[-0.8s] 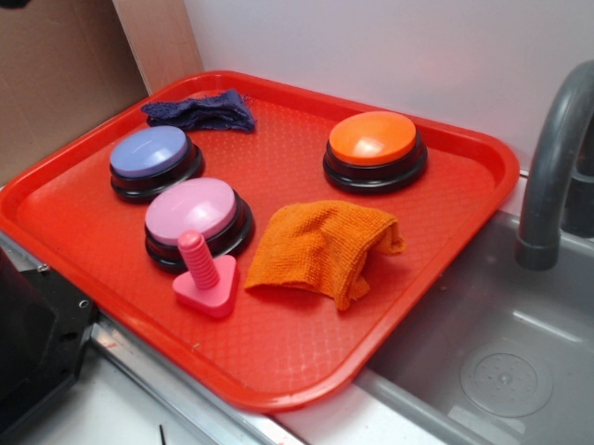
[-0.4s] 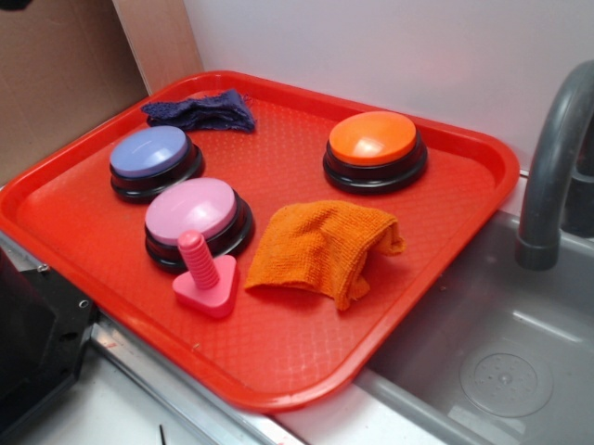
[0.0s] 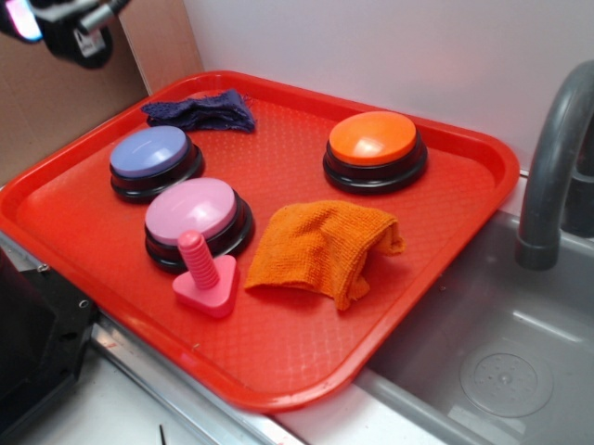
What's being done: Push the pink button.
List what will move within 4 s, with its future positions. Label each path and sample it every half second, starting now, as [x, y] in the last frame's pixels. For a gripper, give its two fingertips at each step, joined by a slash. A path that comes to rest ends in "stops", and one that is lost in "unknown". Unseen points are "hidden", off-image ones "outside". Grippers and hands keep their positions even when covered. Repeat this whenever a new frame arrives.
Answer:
robot's right gripper: [28, 35]/[79, 52] [78, 148]/[141, 162] [130, 182]/[192, 203] [154, 192]/[214, 214] [139, 189]/[197, 209] [112, 177]/[169, 196] [111, 166]/[169, 185] [105, 144]/[164, 163] [76, 109]/[138, 129]

